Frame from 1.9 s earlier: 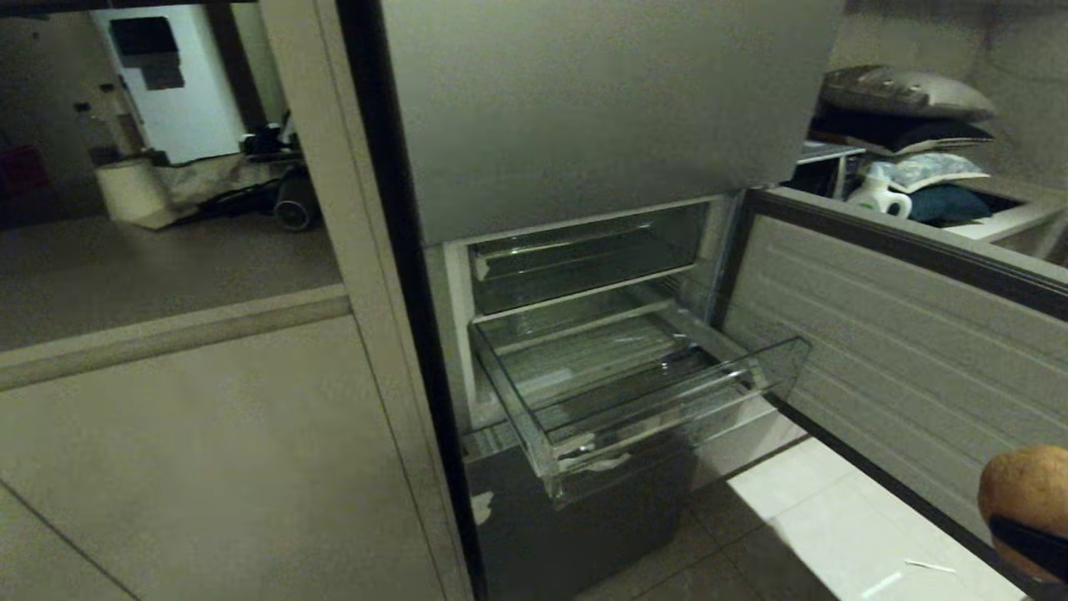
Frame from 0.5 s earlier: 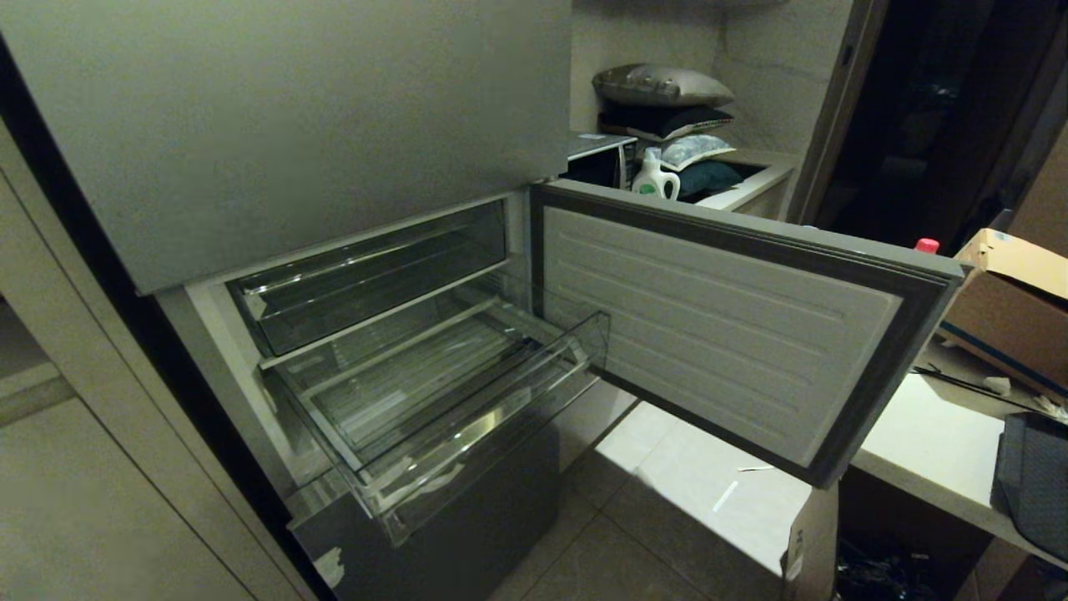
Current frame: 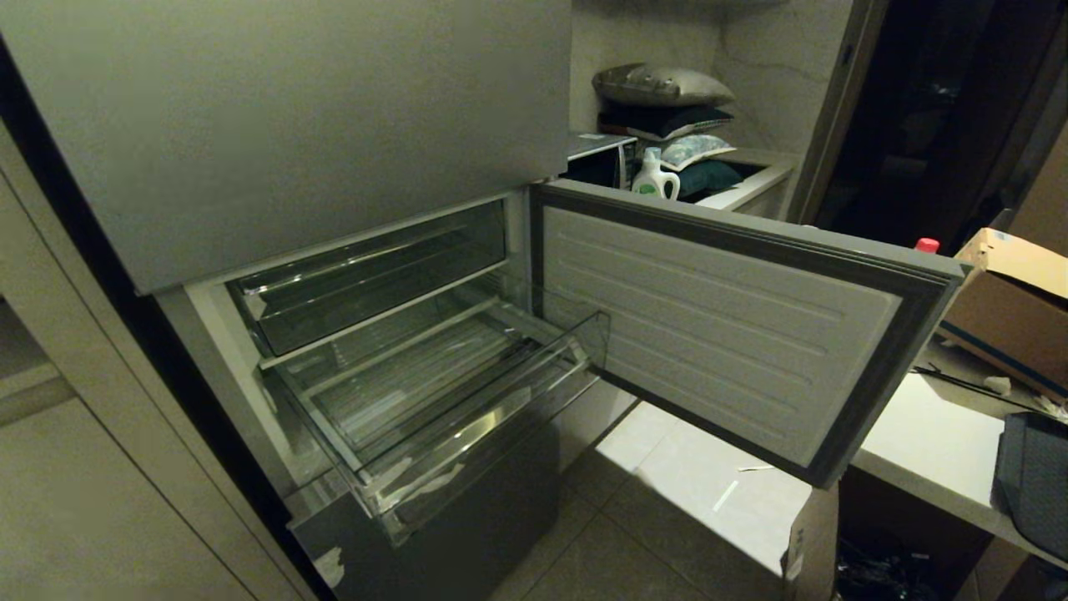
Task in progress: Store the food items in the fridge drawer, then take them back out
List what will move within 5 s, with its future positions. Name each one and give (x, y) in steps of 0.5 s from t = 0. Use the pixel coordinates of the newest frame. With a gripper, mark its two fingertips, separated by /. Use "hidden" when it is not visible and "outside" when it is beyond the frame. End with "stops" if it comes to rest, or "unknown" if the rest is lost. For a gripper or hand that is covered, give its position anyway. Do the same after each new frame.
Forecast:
robot's right gripper: outside outside outside outside outside outside outside (1046, 486)/(1049, 486) (1049, 585)/(1051, 584) outside outside

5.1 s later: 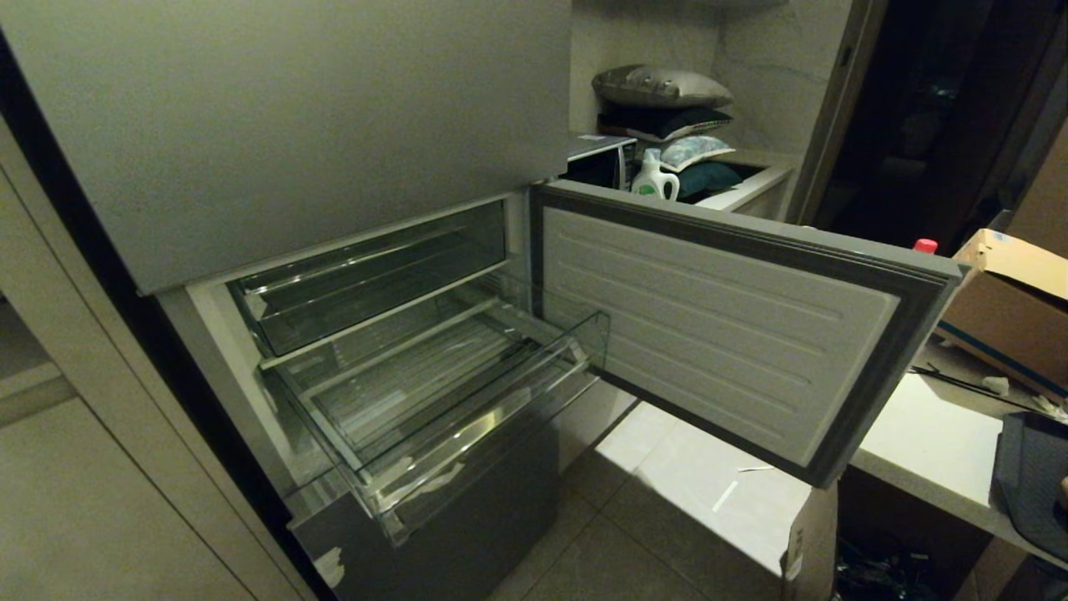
clear plastic fridge drawer: (434, 394) (434, 394) (501, 391) (638, 393) (751, 411) (751, 411) (751, 411) (751, 411) (751, 411) (728, 378) (715, 357)
gray fridge compartment door: (729, 322) (729, 322) (797, 341) (935, 376) (995, 387) stops
robot's right gripper: outside outside outside outside outside outside (950, 577)/(952, 577) (846, 493)/(847, 493) (812, 455)/(813, 455) (777, 399)/(778, 399) (740, 359)/(741, 359)

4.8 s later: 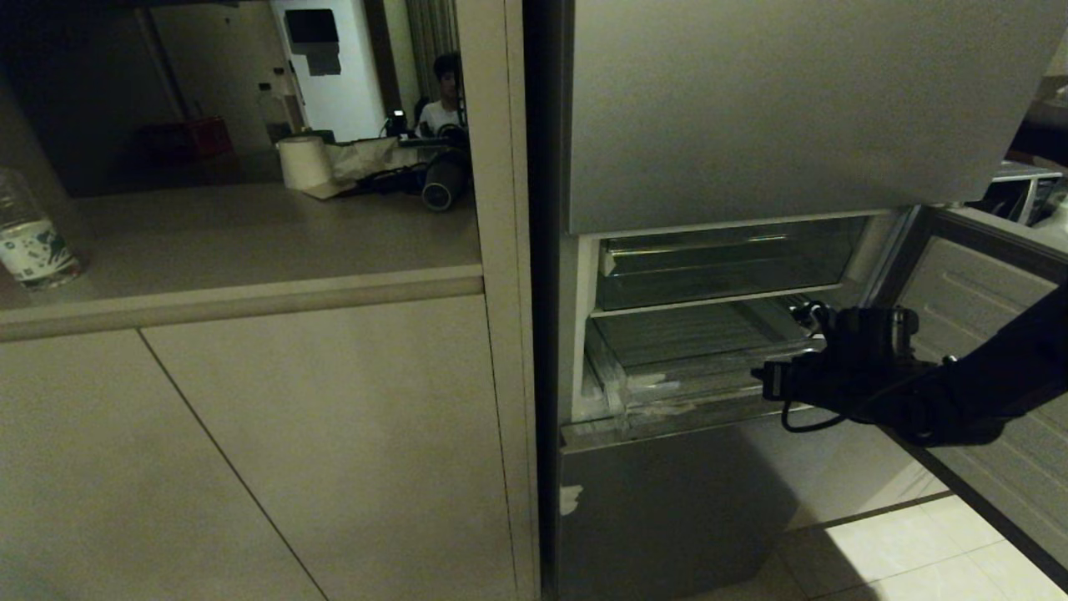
clear plastic fridge drawer: (718, 362) (710, 350) (708, 344) stops
robot's right gripper: (755, 370)/(756, 370) (727, 350)/(728, 350) (721, 338)/(722, 338) (733, 351)/(733, 351) (724, 340)/(725, 340) (717, 334)/(718, 334) (713, 325)/(714, 325) (717, 331)/(718, 331) (752, 341)/(753, 341) (876, 351)/(877, 351) outside

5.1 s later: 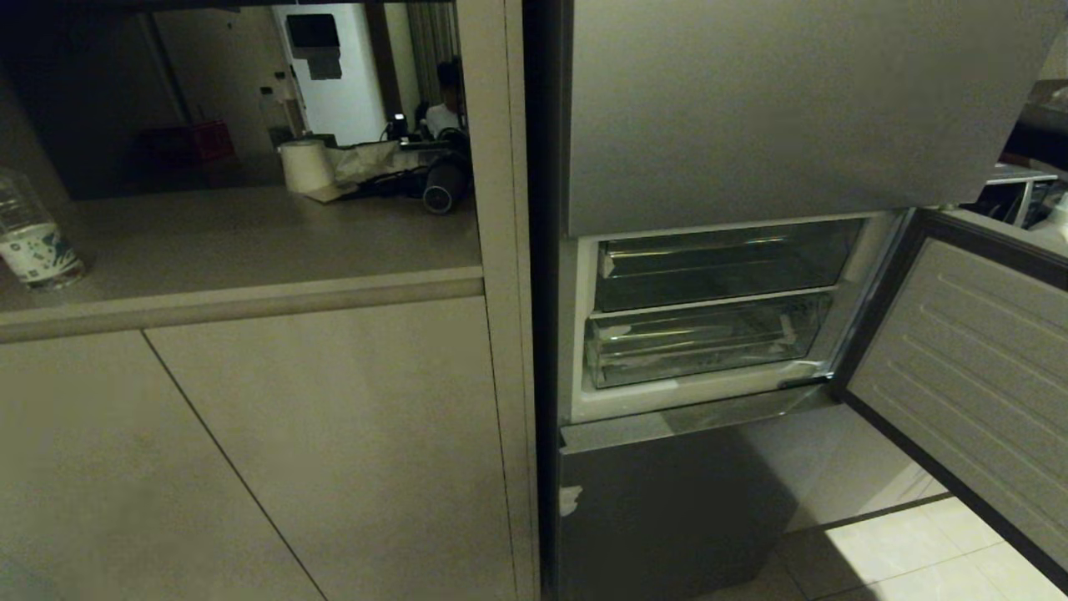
clear plastic fridge drawer: (708, 339) (708, 339) (708, 339) (708, 339) (662, 336) (540, 332) (418, 346) (389, 351) stops
gray fridge compartment door: (995, 387) (995, 387) (995, 387) (995, 387) (968, 382) (881, 363) (758, 331) (726, 322) stops
robot's right gripper: outside outside outside outside outside outside outside outside outside outside (1014, 350)/(1016, 351)

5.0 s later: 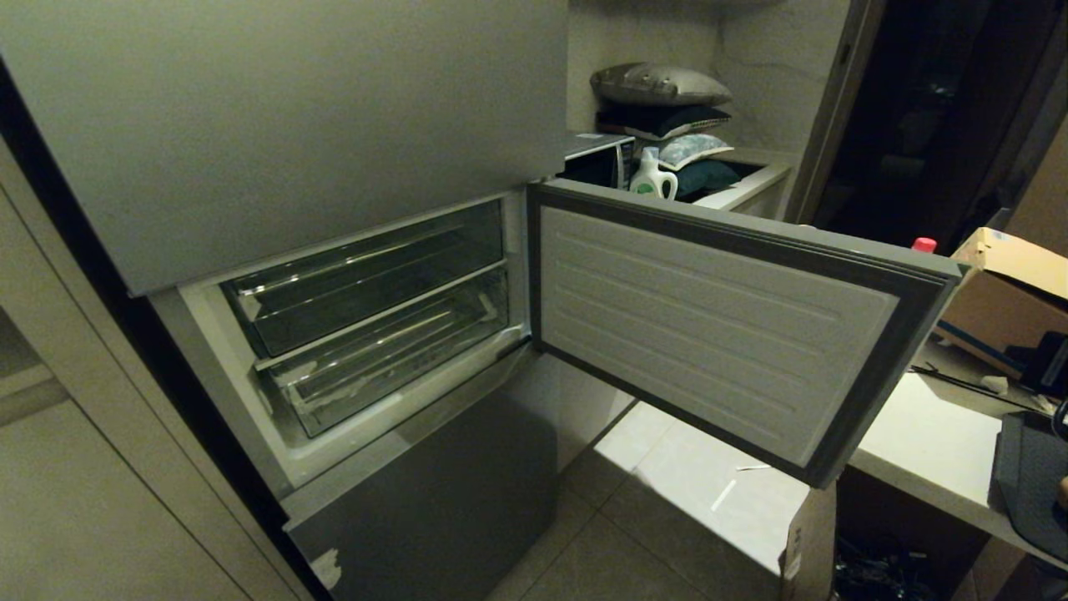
robot's right gripper: (1014, 350)/(1016, 351) (1004, 330)/(1006, 331) (1009, 313)/(1011, 314) (999, 300)/(1001, 300) (969, 301)/(970, 302) (963, 301)/(964, 302) (1013, 295)/(1014, 296) (992, 295)/(993, 296) (972, 287)/(972, 288) (963, 288)/(963, 288) (948, 296)/(949, 297)

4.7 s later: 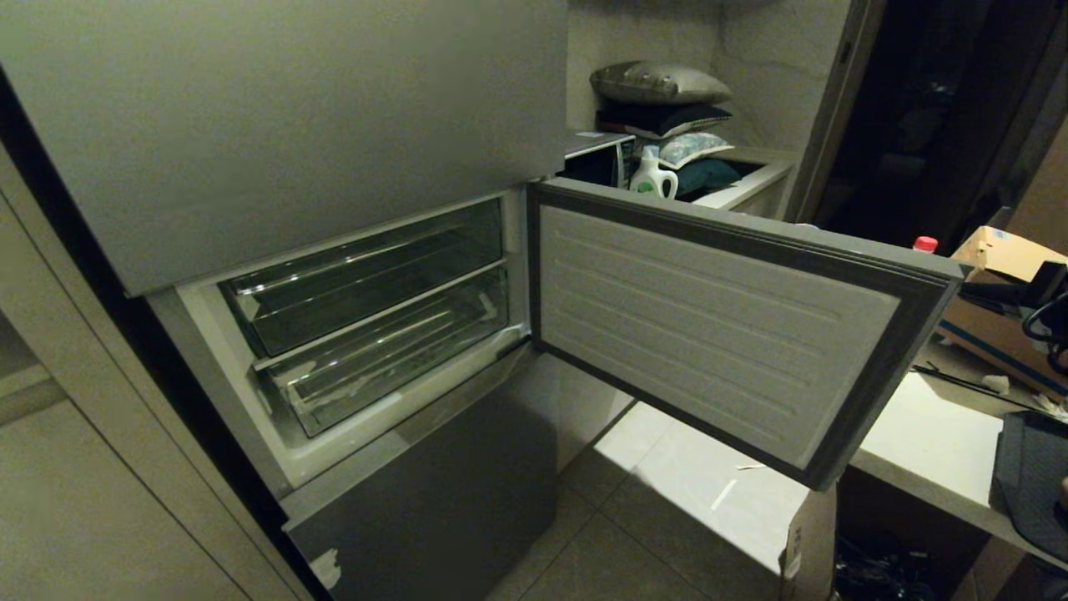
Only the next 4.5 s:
gray fridge compartment door: (728, 324) (727, 336) (726, 349) (715, 364) (696, 377) (663, 388) (578, 398) (487, 405) (421, 411) (405, 408)
robot's right gripper: (955, 289)/(956, 290) (952, 301)/(953, 302) (947, 326)/(947, 327) (892, 342)/(892, 343) (818, 351)/(818, 352) (727, 350)/(727, 351) (636, 319)/(636, 319) (545, 306)/(546, 306) (478, 286)/(479, 286) (467, 304)/(468, 304)

